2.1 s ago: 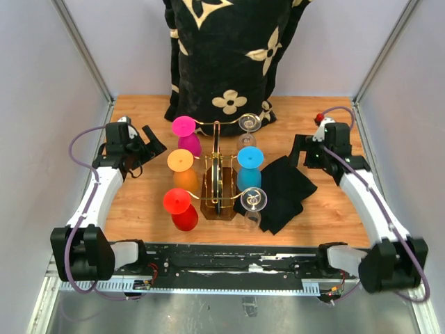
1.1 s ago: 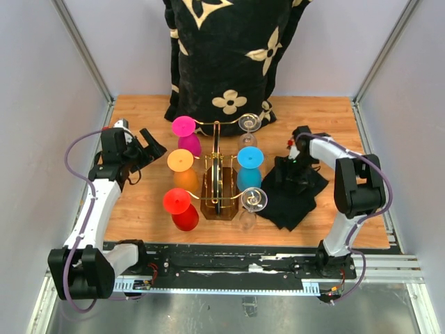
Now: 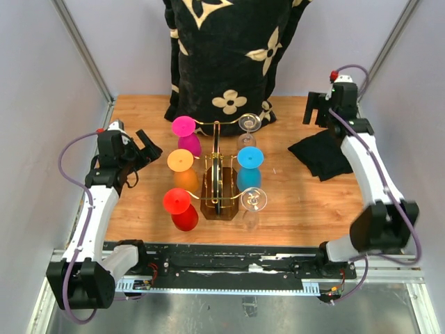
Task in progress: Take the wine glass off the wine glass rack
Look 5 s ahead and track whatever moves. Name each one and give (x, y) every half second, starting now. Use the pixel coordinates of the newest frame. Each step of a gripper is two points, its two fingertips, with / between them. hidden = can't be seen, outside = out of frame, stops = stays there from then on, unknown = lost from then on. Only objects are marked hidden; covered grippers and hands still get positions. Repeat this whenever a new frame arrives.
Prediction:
clear wine glass: (248, 136) (248, 136) (248, 135) (249, 132) (251, 127) (251, 124) (243, 123) (238, 132) (272, 137) (300, 140) (322, 134)
robot's right gripper: (309, 116)/(336, 119) (275, 120)/(281, 123) (262, 112)/(266, 115) (254, 120)/(256, 121) (254, 120)/(255, 120) (254, 113)/(255, 114) (247, 110)/(247, 111) (240, 123)/(241, 124) (281, 131)/(282, 131) (301, 132)/(302, 132) (300, 147)/(301, 147)

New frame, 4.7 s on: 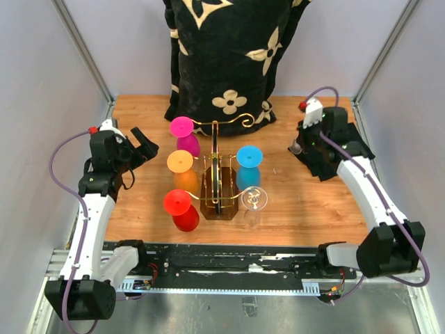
clear wine glass: (303, 143) (338, 126) (272, 83) (218, 111) (189, 131) (185, 134) (182, 131) (179, 130) (178, 129) (171, 110) (141, 99)
robot's left gripper: (137, 157)/(157, 146) (132, 147)/(153, 136) (137, 106)/(157, 97) (160, 96)/(174, 94) (169, 106)/(178, 102) (175, 117)/(179, 109) (180, 128)/(181, 118) (180, 129)/(182, 122) (179, 129)/(182, 122) (170, 108)/(174, 100) (127, 93)/(142, 82)
robot's right gripper: (298, 140)/(299, 139) (308, 137)/(309, 136) (257, 118)/(257, 117) (212, 161)/(212, 160) (198, 172)/(198, 171) (199, 170)/(199, 168) (193, 169)/(193, 167) (189, 168)/(188, 167) (191, 173)/(186, 145) (207, 168)/(208, 132) (242, 156)/(257, 121)

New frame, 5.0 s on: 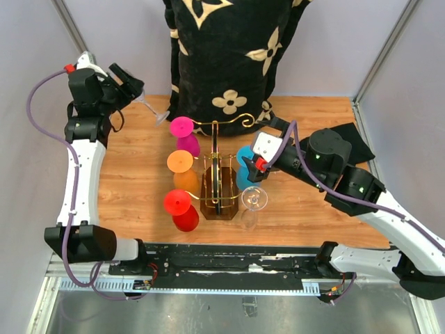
clear wine glass: (138, 98) (120, 129) (121, 131) (124, 133) (125, 133) (127, 133) (129, 133) (129, 133) (130, 133) (134, 129) (147, 126)
robot's left gripper: (124, 93)/(140, 82) (106, 120)/(124, 111) (101, 128)/(118, 117) (104, 130)/(119, 119) (107, 129)/(122, 119) (108, 131)/(122, 120) (108, 130)/(122, 120) (106, 129)/(122, 118) (107, 130)/(126, 118) (117, 115)/(136, 102) (120, 116)/(139, 102)
robot's right gripper: (242, 155)/(257, 121) (244, 119)/(270, 97) (253, 91)/(269, 82) (252, 86)/(271, 80) (254, 85)/(272, 84) (256, 89)/(274, 89) (264, 89)/(281, 93) (272, 90)/(288, 96) (274, 93)/(292, 100) (263, 120)/(268, 122) (258, 146)/(263, 147)

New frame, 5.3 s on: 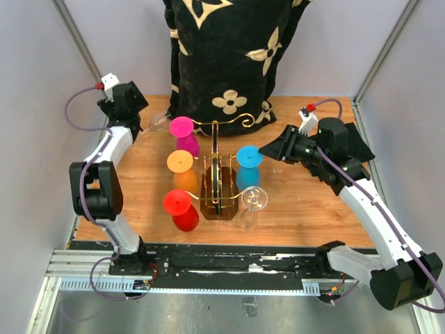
clear wine glass: (155, 125) (155, 125) (155, 125) (155, 126) (153, 127) (152, 127) (150, 126) (142, 122) (131, 117) (133, 129) (131, 138)
robot's left gripper: (116, 110)/(135, 98) (145, 103)/(164, 102) (149, 107)/(167, 111) (148, 108)/(166, 114) (147, 111)/(165, 118) (156, 119)/(173, 127) (155, 126)/(168, 131) (144, 123)/(159, 127) (128, 118)/(145, 118) (128, 129)/(145, 126) (125, 140)/(141, 134)
robot's right gripper: (260, 150)/(265, 151) (258, 149)/(265, 151) (256, 147)/(263, 148) (259, 146)/(265, 147) (263, 145)/(270, 146) (264, 146)/(270, 147) (264, 146)/(270, 147) (263, 147)/(270, 148) (264, 148)/(270, 149) (269, 149)/(276, 149) (269, 149)/(277, 149)

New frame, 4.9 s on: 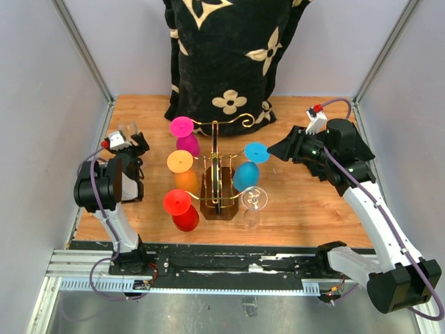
clear wine glass: (131, 138) (131, 140) (131, 143) (127, 141) (117, 136) (118, 136) (122, 138) (130, 140) (133, 140) stops
robot's left gripper: (124, 137)/(140, 131) (126, 141)/(142, 135) (127, 145)/(142, 139) (125, 138)/(141, 132) (105, 128)/(125, 122) (112, 130)/(132, 126) (116, 131)/(136, 129) (127, 133)/(147, 135) (131, 133)/(150, 136) stops
robot's right gripper: (269, 149)/(276, 149) (269, 150)/(277, 150) (269, 150)/(277, 150) (277, 148)/(287, 147) (260, 130)/(279, 118) (163, 147)/(171, 122) (140, 142)/(143, 130) (129, 137)/(134, 118) (127, 141)/(131, 123) (122, 144)/(125, 129) (122, 143)/(126, 129)

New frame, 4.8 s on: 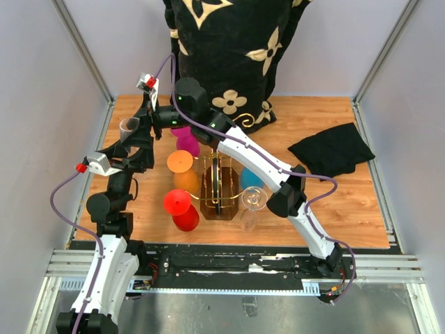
clear wine glass: (132, 140) (136, 134) (142, 127) (190, 104) (238, 81) (275, 80) (293, 104) (299, 114) (302, 113) stops
magenta wine glass: (186, 138) (186, 138) (186, 139) (187, 157) (188, 175) (181, 193) (171, 202) (170, 203) (175, 201) (184, 197) (188, 195)
robot's left gripper: (133, 132)/(151, 136) (132, 131)/(151, 134) (127, 129)/(152, 133) (124, 130)/(150, 133) (122, 129)/(149, 132) (122, 131)/(149, 133) (121, 132)/(148, 134) (118, 135)/(145, 135) (118, 135)/(146, 135) (118, 137)/(145, 136) (112, 137)/(136, 132)
robot's right gripper: (122, 144)/(125, 129) (124, 139)/(128, 125) (130, 130)/(135, 116) (159, 90)/(167, 79) (244, 52)/(255, 45) (279, 71)/(292, 66) (286, 97)/(301, 94) (291, 100)/(307, 98) (293, 108)/(315, 106) (312, 95)/(338, 96) (282, 113)/(298, 111)

